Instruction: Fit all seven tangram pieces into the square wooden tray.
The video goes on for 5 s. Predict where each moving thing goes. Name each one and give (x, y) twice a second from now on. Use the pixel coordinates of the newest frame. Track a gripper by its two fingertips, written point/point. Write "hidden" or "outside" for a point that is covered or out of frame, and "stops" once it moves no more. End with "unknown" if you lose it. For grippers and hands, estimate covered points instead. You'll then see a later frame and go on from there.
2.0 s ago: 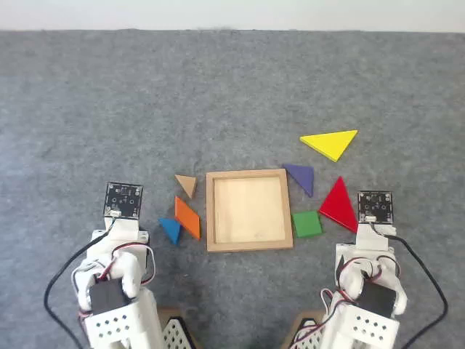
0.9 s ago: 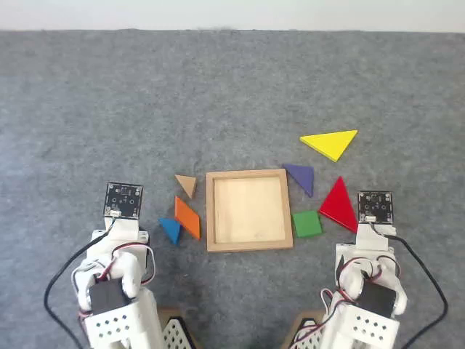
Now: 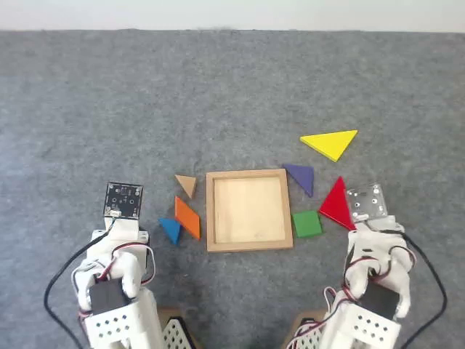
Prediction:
red large triangle: (339, 207) (339, 207) (339, 207) (339, 207) (339, 207) (341, 207) (341, 207) (341, 206) (335, 199) (325, 191) hidden
green square: (307, 224) (307, 224) (307, 224) (307, 224) (307, 225) (308, 229) (308, 232) (309, 233) (309, 233) (309, 233) hidden
right gripper: (360, 249)/(369, 247) (353, 234)/(362, 231) (337, 198)/(349, 196) (323, 204)/(344, 200) (316, 214)/(349, 202) (317, 218)/(351, 201) (319, 220)/(351, 199) (320, 217)/(350, 198) (315, 210)/(343, 191) (280, 203)/(302, 181) (240, 205)/(252, 178)

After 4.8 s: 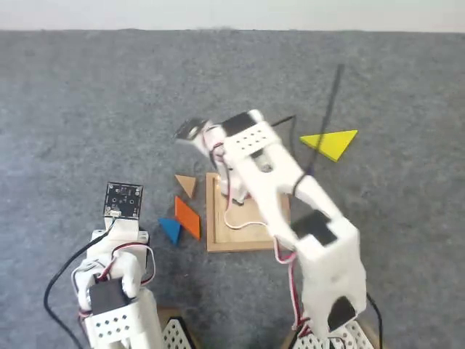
yellow large triangle: (331, 143) (331, 143) (331, 143) (331, 143) (331, 143) (331, 143) (331, 143) (331, 143) (337, 148) (349, 175) (353, 193)
square wooden tray: (248, 210) (246, 207) (245, 204) (244, 202) stops
right gripper: (240, 204)/(257, 179) (238, 206)/(244, 177) (240, 205)/(243, 176) (241, 205)/(243, 174) (250, 200)/(250, 169) (284, 178)/(288, 150) (318, 157)/(327, 131) (332, 154)/(340, 127) (335, 164)/(342, 137) (346, 189)/(354, 162) (341, 197)/(363, 184)

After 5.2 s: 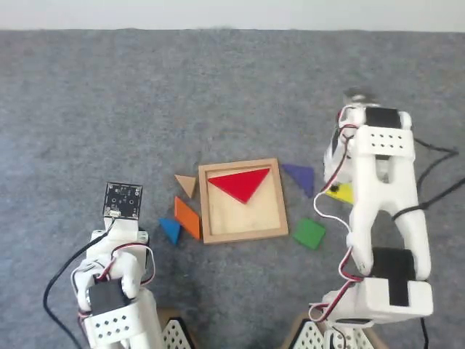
yellow large triangle: (353, 193) (353, 193) (353, 193) (353, 192) (352, 191) (349, 188) (346, 185) stops
right gripper: (334, 190)/(364, 186) (332, 184)/(365, 200) (344, 178)/(376, 200) (345, 177)/(376, 199) (344, 177)/(374, 199) (341, 176)/(371, 195) (337, 171)/(368, 181) (336, 170)/(369, 182) (335, 171)/(370, 187) (335, 172)/(373, 191) (332, 175)/(370, 192)

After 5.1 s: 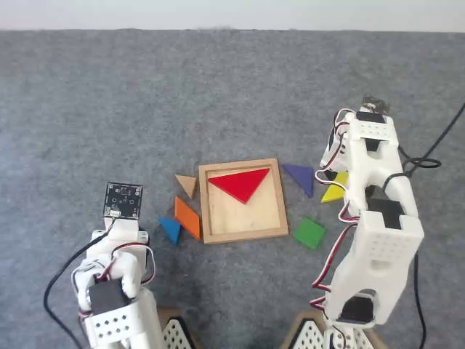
yellow large triangle: (342, 185) (331, 179) (276, 186) (242, 195) (226, 203) (222, 206) (223, 206) (227, 199) stops
right gripper: (331, 176)/(368, 192) (321, 169)/(349, 180) (263, 182)/(291, 184) (230, 195)/(259, 189) (215, 205)/(244, 198) (210, 208)/(240, 200) (208, 208)/(243, 199) (251, 177)/(264, 172) (258, 198)/(267, 194) (248, 206)/(256, 201) (251, 198)/(259, 193)

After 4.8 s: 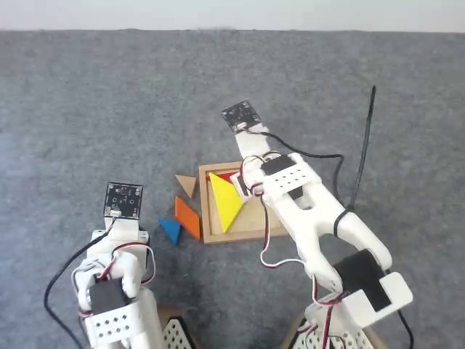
blue small triangle: (171, 229) (171, 229) (171, 229) (171, 229) (171, 229) (171, 229) (171, 229) (171, 229) (171, 229) (168, 235) (163, 239)
left gripper: (125, 245)/(134, 246) (125, 245)/(134, 246) (125, 245)/(134, 246) (125, 245)/(134, 246) (125, 245)/(134, 246) (126, 245)/(135, 246) (133, 244)/(140, 249) (133, 225)/(141, 229) (160, 206)/(174, 208) (175, 214)/(197, 218) (168, 208)/(193, 212)
right gripper: (255, 202)/(264, 198) (244, 191)/(253, 187) (267, 196)/(276, 192) (291, 201)/(299, 198) (314, 206)/(323, 204) (339, 245)/(347, 243) (347, 248)/(355, 246) (341, 250)/(350, 248) stops

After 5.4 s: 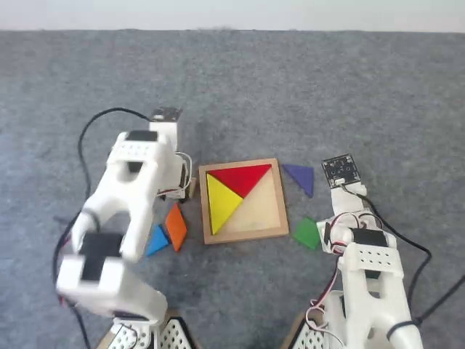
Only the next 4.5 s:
orange parallelogram: (176, 227) (176, 228) (177, 232) (181, 226) (185, 220) hidden hidden hidden hidden (182, 206)
left gripper: (159, 199)/(185, 203) (163, 225)/(195, 232) (167, 222)/(192, 230) (162, 206)/(185, 215) (157, 190)/(178, 200) (160, 195)/(181, 207) (167, 215)/(190, 231) (168, 219)/(191, 235) (167, 213)/(187, 228) (165, 207)/(183, 220)

